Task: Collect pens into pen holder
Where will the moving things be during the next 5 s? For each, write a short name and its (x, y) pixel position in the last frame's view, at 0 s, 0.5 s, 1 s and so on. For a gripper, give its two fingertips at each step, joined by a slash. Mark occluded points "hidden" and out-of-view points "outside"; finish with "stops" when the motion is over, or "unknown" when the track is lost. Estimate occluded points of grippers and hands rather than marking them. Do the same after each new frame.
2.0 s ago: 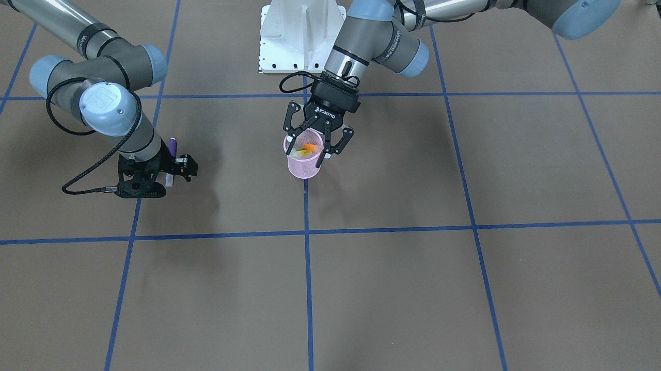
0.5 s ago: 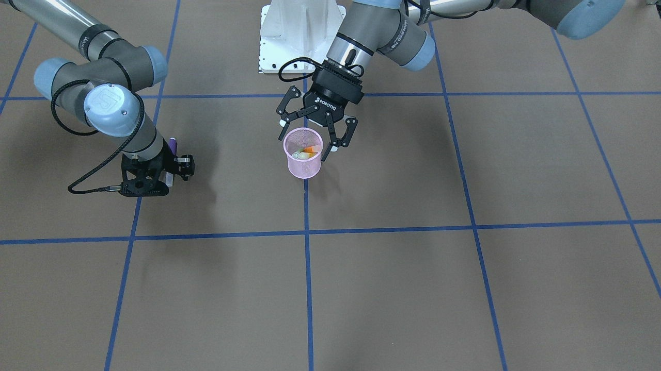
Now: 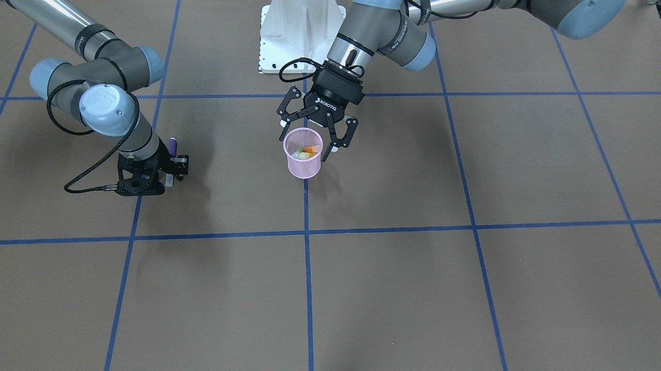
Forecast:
purple pen: (170, 162) (173, 159) (176, 157) (179, 155) (179, 163) (206, 161) (249, 154) (278, 148) (290, 143) (302, 139) (305, 145)
robot's left gripper: (320, 160)/(281, 141) (319, 161)/(282, 142) (317, 161)/(282, 144) (334, 169)/(298, 151) (397, 188)/(357, 171) (473, 196)/(434, 180) (517, 200)/(477, 184) (524, 202)/(483, 187) (526, 204)/(486, 190) stops
robot's right gripper: (184, 176)/(163, 177) (180, 176)/(165, 176) (178, 175)/(171, 175) (185, 169)/(178, 170) (183, 176)/(175, 177) (198, 179)/(190, 182) (245, 170)/(236, 174) (287, 152)/(279, 157) (305, 143)/(298, 147) (311, 141)/(304, 145) (312, 140)/(306, 144)

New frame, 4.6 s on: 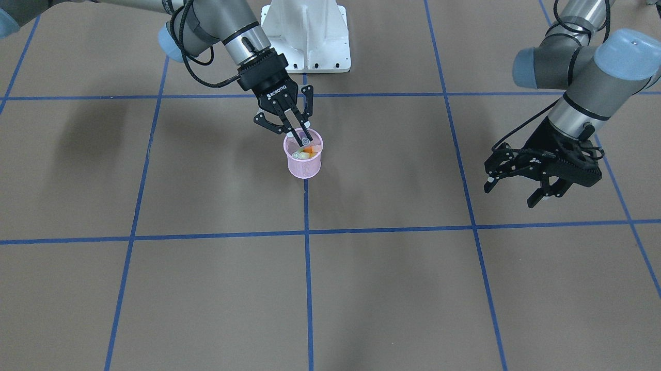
purple pen: (305, 138) (305, 147) (306, 156) stops
robot's left gripper: (527, 206)/(487, 192) (527, 207)/(487, 193) (529, 208)/(488, 194) (587, 207)/(543, 193) outside/(628, 180) outside outside outside outside outside outside
robot's right gripper: (311, 140)/(304, 144) (313, 140)/(306, 144) (322, 129)/(297, 144) (302, 117)/(263, 139) (174, 138)/(126, 151) (15, 152)/outside outside outside outside stops

